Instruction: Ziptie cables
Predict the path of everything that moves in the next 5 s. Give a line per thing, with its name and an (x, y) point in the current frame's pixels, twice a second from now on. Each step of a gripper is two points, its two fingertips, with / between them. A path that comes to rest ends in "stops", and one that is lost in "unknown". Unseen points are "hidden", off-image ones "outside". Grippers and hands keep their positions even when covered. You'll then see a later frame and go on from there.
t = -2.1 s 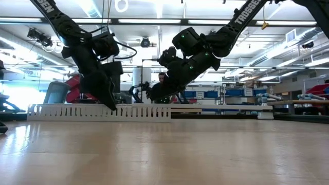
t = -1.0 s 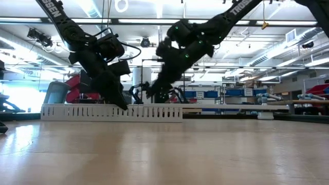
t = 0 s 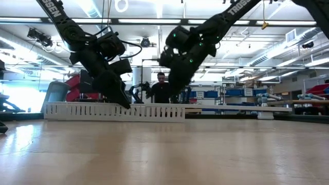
white slotted wiring duct: (115, 112) (114, 113) (117, 110) (122, 112) (124, 113) (124, 113) (124, 113) (124, 113) (124, 113) (121, 113) (117, 113)
robot's left gripper: (131, 107)/(129, 107) (133, 106)/(131, 106) (137, 102)/(136, 102) (142, 105)/(142, 104) (146, 100)/(147, 99) (147, 100)/(148, 98) (149, 102)/(151, 100) (148, 108)/(150, 108) stops
robot's right gripper: (161, 98)/(161, 98) (147, 102)/(147, 102) (148, 90)/(148, 90) (150, 93)/(150, 93) (158, 99)/(158, 99) (160, 99)/(160, 99) (178, 84)/(178, 84) (171, 90)/(171, 90) (173, 100)/(173, 100) (172, 101)/(172, 101) (154, 95)/(154, 95)

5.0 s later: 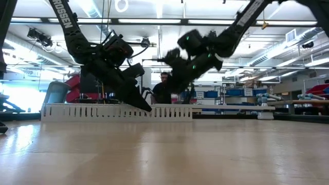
robot's left gripper: (149, 109)/(151, 110) (149, 109)/(151, 110) (149, 109)/(151, 110) (149, 109)/(151, 110) (149, 109)/(151, 110) (151, 106)/(153, 104) (141, 102)/(142, 99) (138, 104)/(138, 101) (133, 110)/(133, 110) stops
robot's right gripper: (154, 95)/(154, 95) (169, 101)/(169, 101) (167, 99)/(167, 99) (156, 108)/(156, 108) (157, 86)/(157, 86) (158, 86)/(158, 86) (157, 86)/(157, 86) (156, 86)/(156, 86) (159, 91)/(159, 91) (165, 103)/(165, 103) (147, 106)/(147, 106)

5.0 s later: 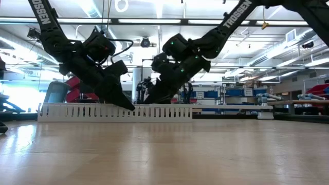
robot's left gripper: (134, 109)/(134, 109) (134, 107)/(135, 108) (138, 102)/(140, 102) (142, 109)/(144, 109) (146, 111)/(148, 112) (146, 111)/(148, 112) (145, 111)/(149, 112) (145, 114)/(146, 114) (132, 107)/(133, 107) (135, 101)/(135, 98) (134, 103)/(135, 98)
robot's right gripper: (147, 106)/(147, 106) (150, 90)/(150, 90) (153, 92)/(153, 92) (156, 92)/(156, 92) (165, 98)/(165, 98) (144, 99)/(144, 99) (144, 90)/(144, 90) (145, 92)/(145, 92) (146, 92)/(146, 92) (146, 92)/(146, 92) (152, 99)/(152, 99)

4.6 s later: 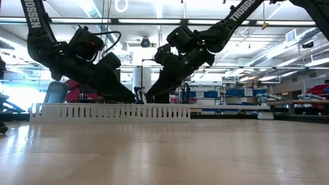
long white duct cover: (207, 107) (207, 107) (207, 107) (207, 107) (204, 107) (201, 107) (198, 106) stops
robot's left gripper: (136, 101)/(135, 97) (133, 105)/(134, 101) (129, 109)/(132, 109) (134, 106)/(135, 103) (134, 114)/(136, 115) (135, 114)/(136, 114) (133, 115)/(135, 115) (129, 114)/(129, 114) (121, 111)/(123, 108) stops
robot's right gripper: (147, 94)/(147, 94) (152, 99)/(152, 99) (151, 98)/(151, 98) (151, 98)/(151, 98) (155, 101)/(155, 101) (146, 103)/(146, 103) (145, 85)/(145, 85) (147, 87)/(147, 87) (148, 100)/(148, 100) (136, 95)/(136, 95) (135, 91)/(135, 91)

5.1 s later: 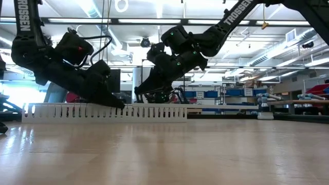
robot's left gripper: (123, 109)/(124, 107) (120, 101)/(120, 98) (109, 106)/(106, 99) (116, 100)/(113, 98) (106, 114)/(103, 115) (107, 113)/(105, 114) (109, 111)/(108, 112) (116, 103)/(115, 103) (124, 117)/(124, 119) (128, 118)/(128, 119) (130, 114)/(131, 115)
robot's right gripper: (135, 91)/(135, 91) (138, 87)/(138, 87) (139, 88)/(139, 88) (139, 88)/(139, 88) (140, 89)/(140, 89) (141, 107)/(141, 107) (133, 94)/(133, 94) (141, 93)/(141, 93) (147, 104)/(147, 104) (135, 100)/(135, 100) (136, 86)/(136, 86)

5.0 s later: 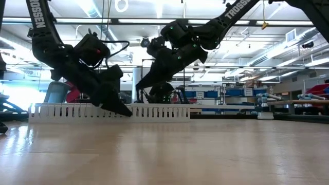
white slotted wiring duct: (109, 113) (109, 113) (109, 113) (111, 113) (102, 113) (99, 113) (99, 113) (100, 112) (102, 111) (102, 111) (100, 112)
long white duct cover: (192, 106) (192, 106) (190, 106) (192, 106) (183, 106) (181, 106) (181, 106) (178, 105) (175, 104) (172, 104) (171, 105)
robot's left gripper: (130, 114)/(131, 115) (115, 120)/(115, 120) (117, 118)/(116, 118) (119, 115)/(119, 115) (120, 114)/(120, 114) (118, 116)/(119, 116) (112, 116)/(111, 116) (101, 117)/(100, 116) (104, 113)/(104, 112) (109, 107)/(108, 106) (105, 110)/(104, 109)
robot's right gripper: (136, 86)/(136, 86) (146, 98)/(146, 98) (129, 100)/(129, 100) (139, 94)/(139, 94) (128, 100)/(128, 100) (124, 88)/(124, 88) (130, 94)/(130, 94) (131, 101)/(131, 101) (106, 92)/(106, 92) (123, 77)/(123, 77) (136, 91)/(136, 91)

